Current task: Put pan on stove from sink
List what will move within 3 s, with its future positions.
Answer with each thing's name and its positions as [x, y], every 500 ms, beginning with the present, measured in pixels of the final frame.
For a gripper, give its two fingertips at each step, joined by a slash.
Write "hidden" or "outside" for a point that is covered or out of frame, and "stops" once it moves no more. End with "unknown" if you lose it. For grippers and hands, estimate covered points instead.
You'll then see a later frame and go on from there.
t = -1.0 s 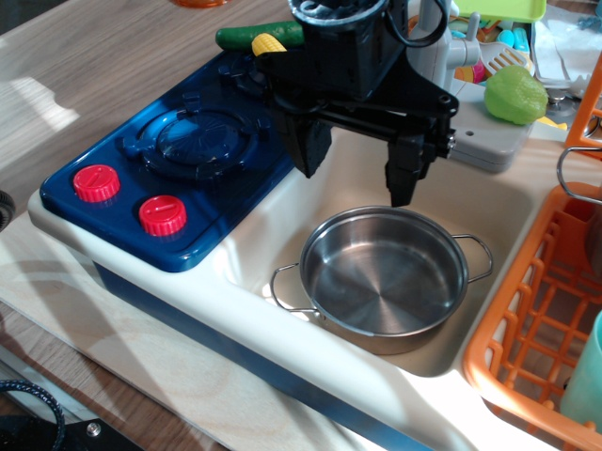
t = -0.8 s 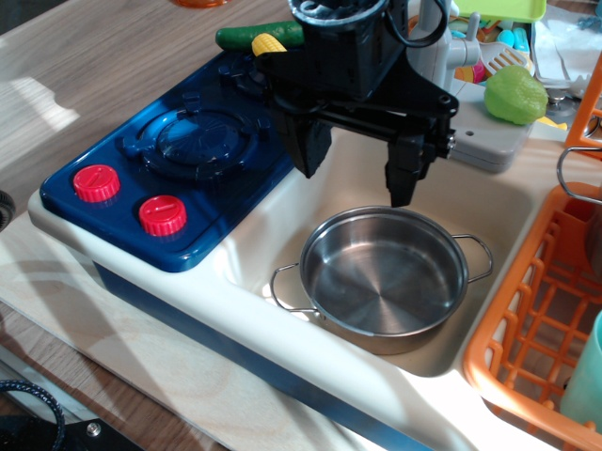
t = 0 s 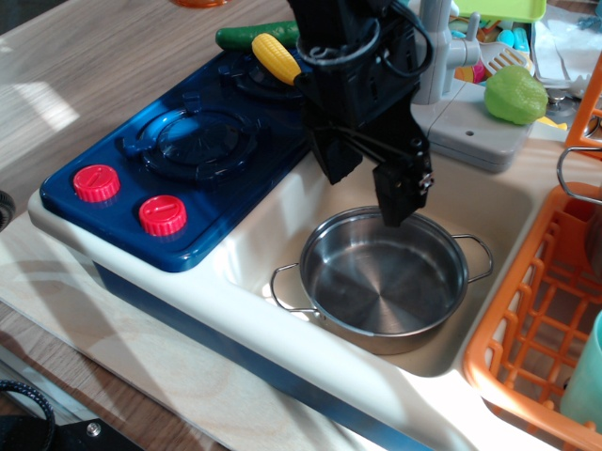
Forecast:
stainless steel pan: [383, 278] [383, 278] [393, 266] [402, 260] [402, 246] [319, 178] [231, 118]
black robot gripper: [333, 184]/[392, 226] [344, 202]/[397, 248] [368, 208]/[394, 230] [375, 203]/[384, 212] [373, 179]/[381, 186] [282, 110]/[289, 116] [185, 54]/[193, 59]

